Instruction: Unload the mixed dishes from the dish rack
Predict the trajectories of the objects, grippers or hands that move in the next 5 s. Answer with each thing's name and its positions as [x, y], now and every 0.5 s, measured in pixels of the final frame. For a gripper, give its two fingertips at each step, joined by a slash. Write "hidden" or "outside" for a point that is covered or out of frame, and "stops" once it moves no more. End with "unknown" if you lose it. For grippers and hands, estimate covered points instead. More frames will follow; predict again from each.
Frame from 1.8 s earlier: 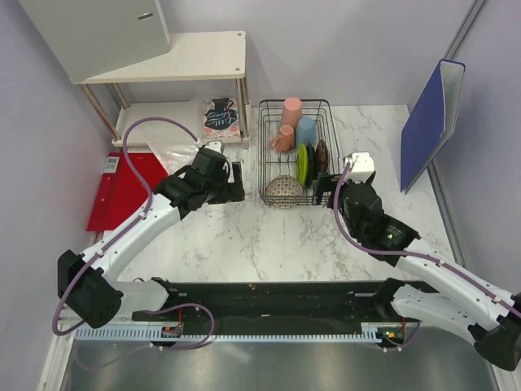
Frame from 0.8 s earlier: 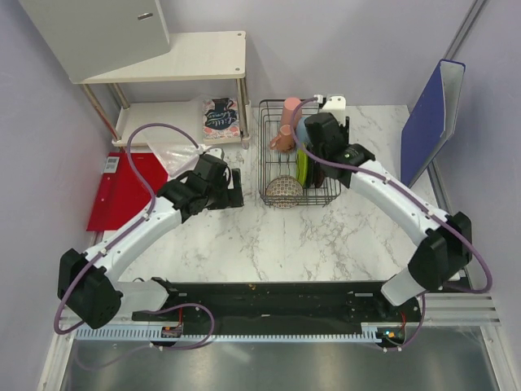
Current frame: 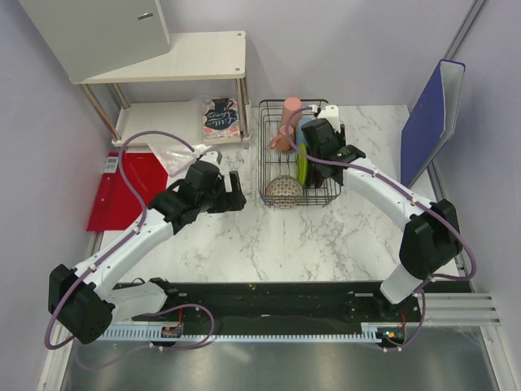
red floral plate: [322, 161] [322, 161] hidden hidden [322, 161] [312, 161] [286, 189] [268, 206] [267, 209] [267, 216] [229, 198]
robot's left gripper: [219, 202]/[244, 200] [220, 203]/[245, 201] [220, 205]/[245, 203] [220, 205]/[245, 203] [219, 205]/[244, 203] [221, 199]/[245, 196] [245, 196]/[259, 204] [250, 200]/[261, 208] [254, 202]/[257, 204] [257, 210]/[259, 211] [218, 190]/[220, 189]
robot's right gripper: [328, 150]/[342, 149] [324, 161]/[336, 160] [325, 166]/[333, 166] [330, 168]/[331, 168] [334, 164]/[334, 164] [325, 168]/[326, 168] [290, 209]/[291, 209] [280, 207]/[280, 207] [279, 213]/[279, 213] [276, 212]/[291, 207] [309, 197]/[331, 196]

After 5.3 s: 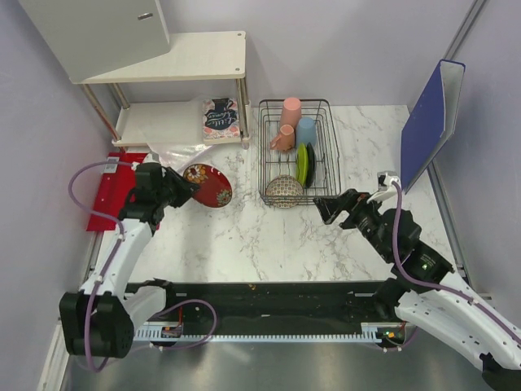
robot's left gripper: [197, 189]/[199, 186] [203, 190]/[205, 188] [203, 184]/[207, 179] [191, 207]/[203, 192] [176, 197]/[195, 178] [193, 218]/[209, 201] stops
robot's right gripper: [315, 198]/[338, 198] [317, 204]/[340, 203] [315, 204]/[339, 204] [315, 205]/[338, 205] [321, 194]/[350, 197] [308, 163]/[339, 163] [317, 161]/[334, 160] [318, 162]/[335, 161] [311, 161]/[328, 160] [313, 166]/[326, 166] [320, 166]/[322, 165]

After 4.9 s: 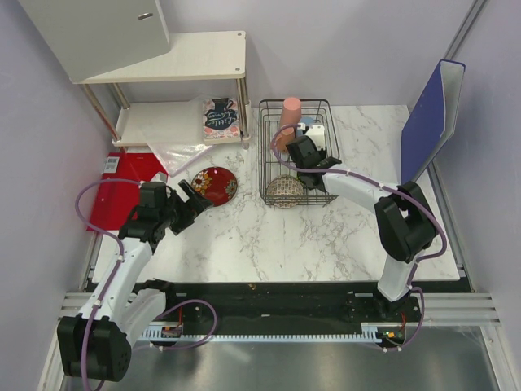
black plate: hidden hidden [316, 151] [283, 182] [262, 197] [252, 205] [235, 213] [234, 226] [232, 229] [231, 232] [230, 234]
robot's left gripper: [193, 219]/[211, 204] [193, 220]/[211, 204] [193, 220]/[211, 204] [207, 205]/[222, 195] [232, 204]/[242, 204] [242, 207]/[243, 207] [226, 212]/[227, 212] [224, 227]/[224, 227] [213, 233]/[226, 225] [201, 234]/[219, 225] [199, 222]/[214, 215]
robot's right gripper: [318, 166]/[320, 166] [321, 163]/[323, 163] [327, 154]/[329, 154] [296, 184]/[297, 184] [270, 200]/[271, 200] [262, 212]/[263, 211] [276, 204]/[298, 201] [290, 210]/[313, 206] [292, 212]/[316, 207] [294, 214]/[319, 208] [306, 199]/[335, 196]

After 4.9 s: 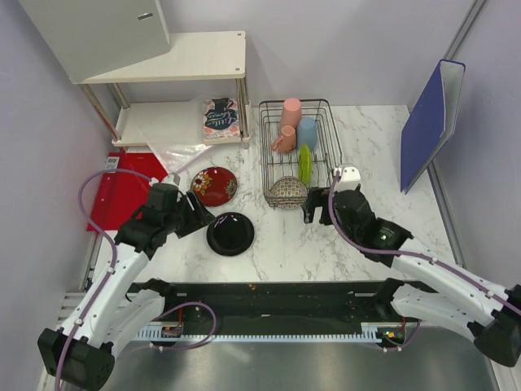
lime green plate: [304, 165] hidden hidden hidden hidden hidden [290, 163] [271, 195] [253, 213] [245, 217] [224, 215]
robot's left gripper: [199, 225]/[214, 218] [200, 216]/[213, 209] [199, 217]/[213, 211] [200, 221]/[214, 215] [201, 221]/[215, 215] [201, 221]/[215, 214] [202, 220]/[216, 214] [212, 207]/[229, 203] [224, 210]/[236, 210] [234, 216]/[234, 216] [211, 217]/[211, 217]
robot's right gripper: [303, 204]/[331, 200] [298, 160]/[324, 158] [310, 162]/[326, 160] [310, 168]/[322, 166] [313, 166]/[316, 166] [315, 161]/[318, 161] [306, 157]/[309, 157] [289, 188]/[291, 188] [267, 216]/[268, 216] [261, 219]/[262, 219] [263, 219]/[282, 216]

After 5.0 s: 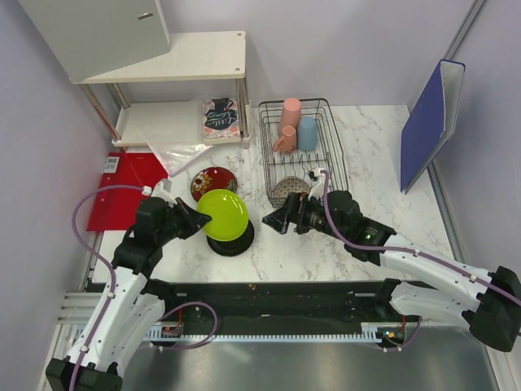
lime green plate: [222, 215] [187, 208] [180, 219] [184, 222] stops
robot's left gripper: [209, 217]/[209, 217] [170, 212]/[170, 212] [170, 226]/[170, 226] [170, 231]/[173, 224] [164, 239]/[175, 219] [155, 231]/[168, 210] [200, 202]/[223, 193] [262, 166]/[286, 181] [278, 163]/[292, 182] [284, 169]/[293, 184] [283, 180]/[283, 180]
robot's right gripper: [264, 219]/[283, 216] [279, 217]/[300, 212] [282, 219]/[303, 213] [283, 221]/[304, 215] [282, 223]/[303, 217] [289, 213]/[313, 208] [303, 187]/[333, 184] [324, 174]/[356, 175] [327, 187]/[358, 187] [328, 190]/[359, 191] [327, 193]/[358, 194]

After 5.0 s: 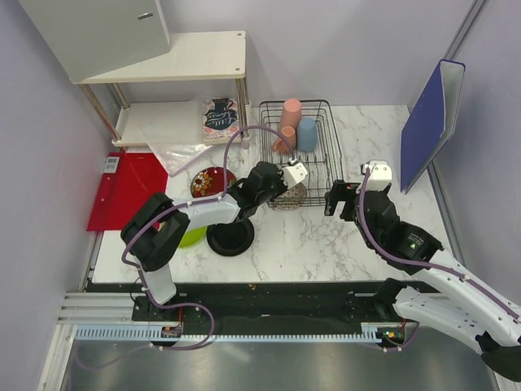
brown patterned bowl: [288, 193] [283, 196] [282, 200] [287, 193] [289, 186] [292, 175] [292, 157] [292, 195] [297, 227] [298, 239] [291, 245]
black wire dish rack: [301, 153] [298, 157] [296, 160] [299, 156] [295, 153] [290, 150] stops
tall pink cup: [291, 114] [289, 117] [289, 120] [289, 116] [284, 114] [279, 112] stops
pink mug with handle: [285, 140] [283, 143] [282, 145] [283, 141] [279, 139] [274, 137] stops
light blue cup: [307, 134] [305, 138] [305, 141] [305, 137] [300, 134] [296, 131] stops
robot's left gripper: [282, 180]/[282, 180] [277, 180]/[277, 180] [275, 185]/[275, 185] [280, 179]/[280, 179] [279, 174]/[279, 174] [281, 165]/[281, 165] [280, 146]/[280, 146] [280, 189]/[280, 189] [285, 229]/[285, 229] [284, 240]/[284, 240] [274, 242]/[274, 242]
robot's right gripper: [327, 193]/[358, 194] [326, 195]/[356, 196] [325, 199]/[355, 201] [338, 196]/[350, 198] [341, 189]/[341, 189] [337, 184]/[337, 184] [327, 187]/[347, 193] [337, 188]/[364, 194] [340, 203]/[357, 206] [333, 221]/[354, 221] [333, 224]/[354, 224]

